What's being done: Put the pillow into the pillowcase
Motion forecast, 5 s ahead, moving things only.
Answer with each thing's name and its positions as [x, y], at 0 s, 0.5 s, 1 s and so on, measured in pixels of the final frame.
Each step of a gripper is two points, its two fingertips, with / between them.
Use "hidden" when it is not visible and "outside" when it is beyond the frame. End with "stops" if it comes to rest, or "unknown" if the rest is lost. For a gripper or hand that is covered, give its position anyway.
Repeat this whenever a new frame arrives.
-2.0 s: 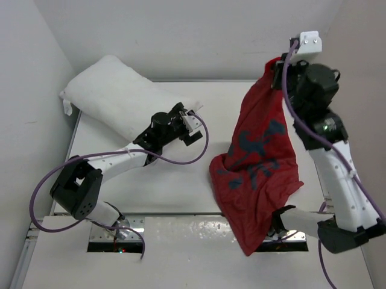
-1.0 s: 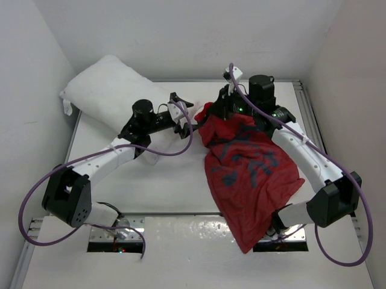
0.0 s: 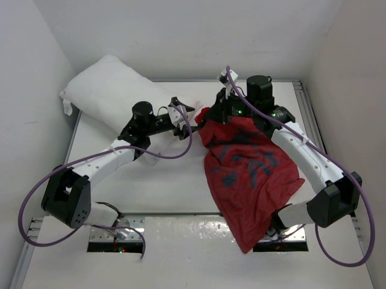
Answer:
red patterned pillowcase: [250, 169] [249, 169] [247, 168] [244, 166] [241, 165] [239, 100] [246, 103] [244, 108] [238, 114] [234, 119] [234, 117]
robot's left gripper: [195, 110]/[201, 127] [201, 124]/[202, 125] [186, 109]/[187, 110] [182, 107]/[183, 108] [177, 102]/[178, 104] [161, 85]/[162, 86] [173, 89]/[174, 90] [182, 111]/[183, 112] [183, 114]/[184, 115] [180, 112]/[182, 112] [177, 105]/[178, 106]
robot's right gripper: [203, 115]/[203, 114] [197, 116]/[198, 115] [225, 111]/[243, 106] [256, 155]/[276, 161] [272, 169]/[273, 169] [299, 73]/[300, 74] [304, 48]/[304, 48] [262, 77]/[284, 79] [198, 145]/[212, 137] [196, 135]/[197, 134] [227, 113]/[228, 113]

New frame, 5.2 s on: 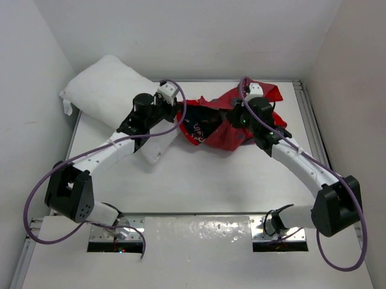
white pillow: [129, 107] [129, 107] [129, 107] [129, 107] [130, 107] [134, 109] [138, 111] [144, 117] [153, 133] [155, 135] [155, 136]
red patterned pillowcase: [233, 117] [232, 103] [228, 123] [227, 136] [230, 135] [230, 136] stops
robot's left gripper: [178, 102]/[180, 103] [190, 59]/[191, 60] [185, 96]/[189, 98] [169, 73]/[185, 93] [150, 131]/[145, 152] [156, 132]/[152, 142] [158, 114]/[158, 117] [169, 111]/[169, 113] [178, 110]/[181, 136] [167, 82]/[178, 101] [105, 84]/[124, 91]
robot's right gripper: [229, 114]/[230, 114] [254, 60]/[255, 59] [237, 104]/[238, 104] [244, 99]/[245, 99] [245, 93]/[246, 93] [244, 112]/[245, 112] [246, 101]/[247, 102] [246, 102]/[246, 102] [236, 106]/[237, 107] [242, 107]/[258, 110] [222, 121]/[240, 120]

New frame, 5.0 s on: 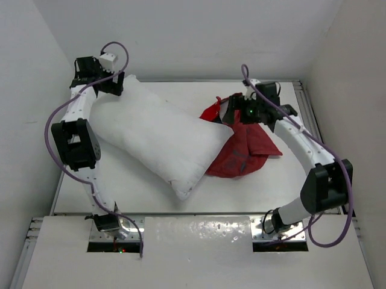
white pillow: [155, 135] [155, 137] [157, 141] [158, 142] [159, 142] [162, 140] [166, 140] [170, 141] stops
red patterned pillowcase: [232, 138] [233, 138] [239, 138] [240, 137] [241, 136] [243, 136] [248, 138] [254, 140] stops
robot's left gripper: [105, 82]/[124, 89] [121, 104]/[122, 105] [101, 131]/[108, 137] [121, 88]/[123, 90] [173, 94]/[177, 115] [191, 110]/[193, 118] [204, 120]/[204, 121] stops
robot's right gripper: [224, 119]/[243, 118] [214, 132]/[217, 132] [204, 98]/[216, 101] [243, 97]/[247, 99] [231, 98]/[248, 94] [230, 103]/[232, 103] [221, 100]/[232, 97] [238, 103]/[246, 102] [238, 118]/[247, 116] [243, 116]/[243, 116] [244, 97]/[244, 97]

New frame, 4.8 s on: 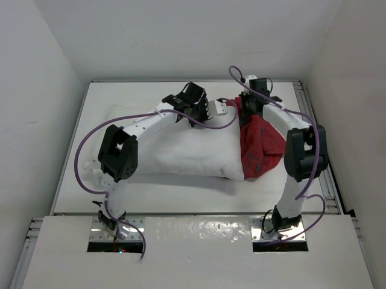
white pillow: [170, 141] [170, 141] [161, 134] [162, 133] [163, 132] [162, 131] [160, 122] stops
red patterned pillowcase: [254, 140] [256, 141] [249, 136] [248, 133] [247, 130] [247, 128] [244, 117] stops
robot's left gripper: [203, 121]/[203, 122] [204, 119]/[204, 120] [192, 100]/[193, 101] [188, 89]/[197, 97] [196, 114]/[193, 131] [193, 130]/[188, 152] [190, 121]/[190, 122] [189, 120]/[189, 121] [187, 120]/[187, 121] stops
robot's right gripper: [244, 111]/[245, 111] [230, 102]/[230, 102] [219, 116]/[227, 113] [243, 116]/[243, 116] [234, 140]/[242, 142] [230, 143]/[235, 145] [235, 140]/[236, 140] [228, 142]/[242, 145] [246, 148]/[246, 148] [236, 129]/[241, 130] [225, 121]/[232, 126]

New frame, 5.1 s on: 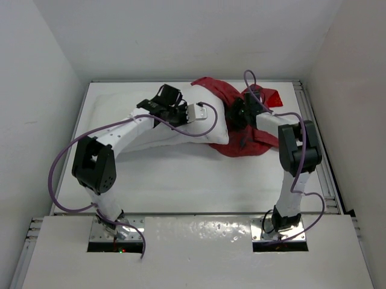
white pillow: [158, 120] [158, 117] [158, 110] [162, 108] [162, 108] [162, 108] [162, 108] [160, 108] [159, 109] [161, 107] [164, 104]
red patterned pillowcase: [243, 118] [243, 119] [241, 136] [239, 141] [239, 141] [239, 141] [239, 140] [241, 142] [242, 142] [243, 139] [243, 136]
robot's left gripper: [186, 122]/[186, 123] [185, 117]/[186, 118] [181, 112]/[182, 114] [184, 115]/[185, 117] [185, 116]/[186, 117] [185, 116]/[186, 117] [186, 116]/[187, 118] [185, 109]/[187, 112] [194, 115]/[189, 134] [207, 125]/[206, 129] [211, 114]/[211, 116]
robot's right gripper: [224, 117]/[233, 123] [229, 125]/[230, 125] [223, 136]/[223, 136] [229, 138]/[241, 139] [231, 129]/[237, 131] [222, 132]/[233, 136] [230, 136]/[230, 136] [223, 133]/[223, 133] [222, 137]/[222, 137] [222, 138]/[223, 138] [221, 133]/[221, 133]

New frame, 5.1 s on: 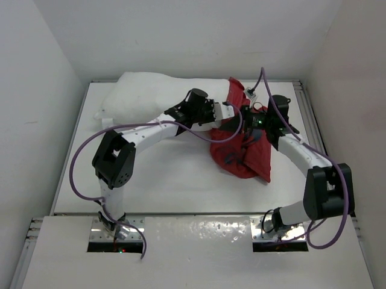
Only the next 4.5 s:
white pillow: [164, 104] [164, 101] [165, 103] [165, 103] [166, 105] [180, 118] [182, 153] [172, 177] stops
red patterned pillowcase: [244, 135] [244, 134] [244, 134] [244, 134] [244, 135] [259, 127] [269, 117] [263, 115] stops
robot's left gripper: [212, 112]/[213, 114] [210, 122]/[211, 126] [209, 99]/[215, 120] [144, 61]/[163, 71] [113, 92]/[131, 98] [144, 116]/[148, 126] [177, 152]/[175, 169] [164, 114]/[164, 115] [166, 94]/[173, 101] [177, 97]/[183, 102]
robot's right gripper: [219, 127]/[219, 127] [222, 114]/[222, 114] [220, 103]/[236, 109] [235, 71]/[251, 77] [225, 91]/[230, 93] [225, 83]/[226, 83] [208, 82]/[208, 82] [182, 107]/[183, 107] stops

